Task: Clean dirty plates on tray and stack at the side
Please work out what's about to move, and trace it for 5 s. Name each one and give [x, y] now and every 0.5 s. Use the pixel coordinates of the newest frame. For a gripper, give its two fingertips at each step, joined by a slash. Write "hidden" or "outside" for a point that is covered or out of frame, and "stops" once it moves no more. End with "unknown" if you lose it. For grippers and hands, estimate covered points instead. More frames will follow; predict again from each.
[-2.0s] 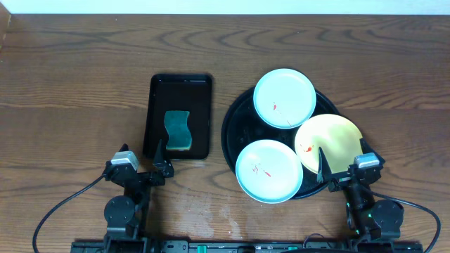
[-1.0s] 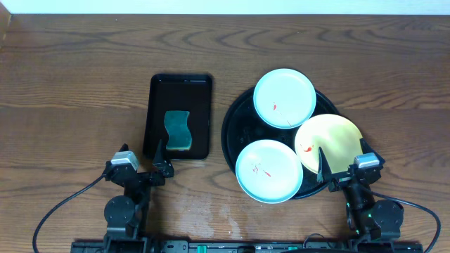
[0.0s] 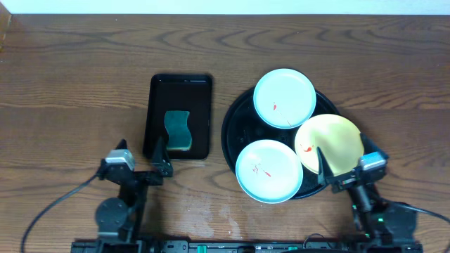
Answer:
green and yellow sponge: [178, 130] [178, 130] [178, 130] [178, 130] [179, 129] [179, 130] [176, 134] [173, 137] [192, 134] [234, 134] [257, 143]
light blue plate: [269, 171] [269, 171] [269, 171] [269, 171] [269, 171] [269, 171] [269, 171] [267, 164] [262, 152] [259, 150] [258, 150]
light blue plate: [285, 98] [285, 98] [285, 98] [285, 98] [285, 98] [285, 98] [285, 98] [284, 98] [286, 95] [290, 91] [292, 92]
robot's left gripper: [128, 134]/[166, 136] [135, 124]/[173, 122] [164, 135]/[195, 130] [183, 125]/[188, 124] [172, 125]/[199, 119] [182, 123]/[191, 121] [182, 134]/[183, 134] [176, 126]/[177, 126] [189, 127]/[190, 126] [244, 129]/[245, 130] [269, 144]/[271, 144]
robot's right gripper: [320, 147]/[360, 134] [309, 117]/[343, 103] [295, 119]/[320, 111] [294, 119]/[319, 112] [301, 130]/[325, 127] [302, 135]/[326, 134] [300, 148]/[313, 148] [298, 170]/[301, 170] [296, 149]/[296, 149] [290, 153]/[290, 153] [291, 153]/[291, 153]

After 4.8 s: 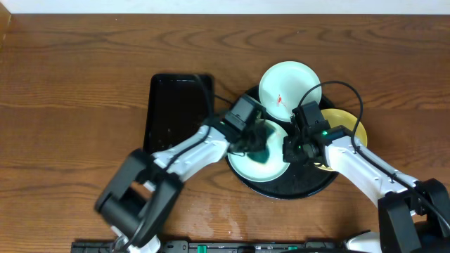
green and yellow sponge: [259, 143] [252, 142] [245, 140] [252, 140] [260, 139] [262, 144] [262, 150] [257, 158] [239, 155] [233, 146] [207, 130]
light blue plate: [290, 91] [293, 92] [296, 93] [293, 92] [291, 91] [286, 90] [280, 90] [276, 90] [278, 91] [283, 91] [282, 91]
yellow plate: [333, 140] [333, 143] [333, 146] [333, 143] [333, 140] [331, 137] [327, 133] [325, 131] [326, 134] stops
robot's left gripper: [268, 141]/[270, 141] [245, 143]/[247, 143] [253, 135]/[255, 135] [278, 140]/[279, 140] [273, 140]/[275, 140] [237, 134]/[239, 134] [252, 143]/[254, 143] [272, 161]/[274, 161] [238, 154]/[240, 154] [232, 144]/[234, 144] [203, 116]/[207, 115]
robot's right gripper: [290, 153]/[290, 153] [289, 154]/[289, 154] [288, 154]/[288, 154] [290, 152]/[290, 152] [291, 152]/[291, 152] [287, 151]/[287, 151] [288, 151]/[288, 151] [289, 151]/[289, 151] [288, 152]/[288, 152] [284, 149]/[290, 149] [283, 148]/[288, 148]

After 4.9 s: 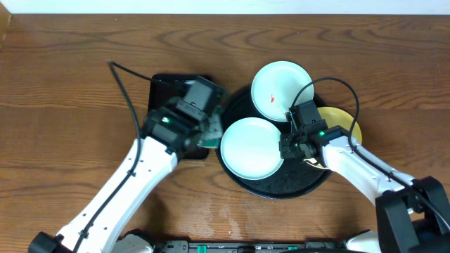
green and yellow sponge: [210, 130] [193, 130] [178, 130] stops
light blue plate: [252, 148] [252, 150] [252, 150] [254, 139] [257, 128] [259, 120] [259, 121] [259, 122] [259, 122] [257, 125] [334, 113]
robot's left gripper: [211, 119]/[215, 118] [174, 122]/[190, 118] [165, 120]/[194, 113] [160, 117]/[191, 109] stops
robot's right gripper: [284, 148]/[289, 147] [277, 150]/[282, 149] [283, 150]/[283, 150] [301, 119]/[301, 119] [298, 115]/[298, 115] [289, 117]/[289, 117] [285, 120]/[285, 120] [285, 120]/[285, 120] [285, 120]/[285, 120] [284, 119]/[284, 119] [360, 106]/[360, 106]

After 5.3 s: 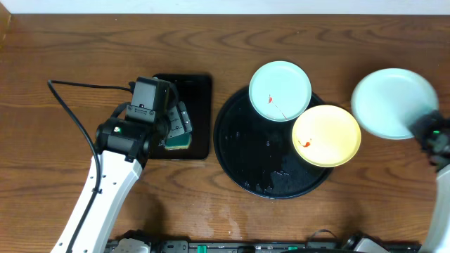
light blue plate: [394, 103] [395, 116] [396, 128] stops
yellow plate: [326, 136] [326, 136] [326, 136] [326, 136] [326, 135] [315, 133] [271, 149] [268, 155] stops
robot's left gripper: [160, 117]/[191, 109] [160, 117]/[191, 109] [160, 117]/[191, 109] [160, 117]/[191, 109] [160, 117]/[191, 109] [160, 117]/[191, 109] [160, 117]/[191, 109] [160, 117]/[191, 109] [158, 113]/[185, 105] [172, 135]/[189, 130] [186, 132]/[193, 131]
robot's right gripper: [427, 127]/[427, 127] [422, 150]/[422, 150] [397, 120]/[406, 134] [354, 129]/[369, 134] [357, 136]/[361, 137] [350, 139]/[350, 139] [300, 151]/[300, 151] [300, 146]/[312, 147] [299, 142]/[310, 141] stops

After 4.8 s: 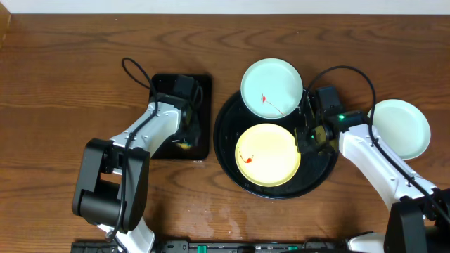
green and yellow sponge: [184, 131] [181, 133] [179, 132] [180, 132] [181, 132] [180, 134] [197, 134] [229, 138] [262, 153] [253, 149] [261, 142]
robot's left gripper: [189, 130]/[190, 130] [174, 119]/[193, 116] [176, 118]/[189, 116] [172, 117]/[194, 115] [176, 126]/[194, 122] [185, 131]/[187, 130] [199, 120]/[201, 119] [236, 135]/[238, 135] [270, 154]/[272, 155] [249, 150]/[251, 150] [249, 143]/[251, 143]
robot's right gripper: [299, 143]/[308, 142] [299, 143]/[308, 143] [300, 145]/[309, 144] [301, 146]/[309, 145] [301, 146]/[309, 145] [299, 144]/[309, 143] [291, 151]/[299, 150] [298, 153]/[298, 153] [299, 152]/[299, 152] [299, 154]/[299, 154] [297, 155]/[297, 155]

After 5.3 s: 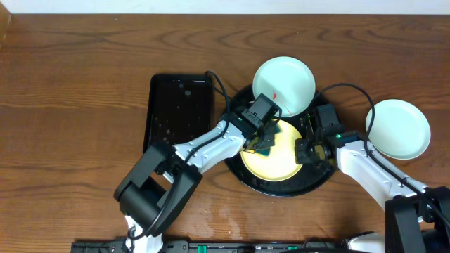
green and yellow sponge: [265, 138] [281, 145] [252, 142] [269, 135] [266, 141] [273, 152] [252, 147] [237, 129] [192, 119] [182, 121] [183, 124]
robot's left gripper: [273, 138]/[274, 138] [288, 149]/[290, 149] [251, 143]/[253, 143] [244, 140]/[246, 140] [280, 140]/[281, 140] [285, 164]/[287, 164] [249, 144]/[250, 144] [232, 123]/[234, 123] [193, 108]/[195, 108] [181, 119]/[196, 116] [165, 112]/[194, 107]

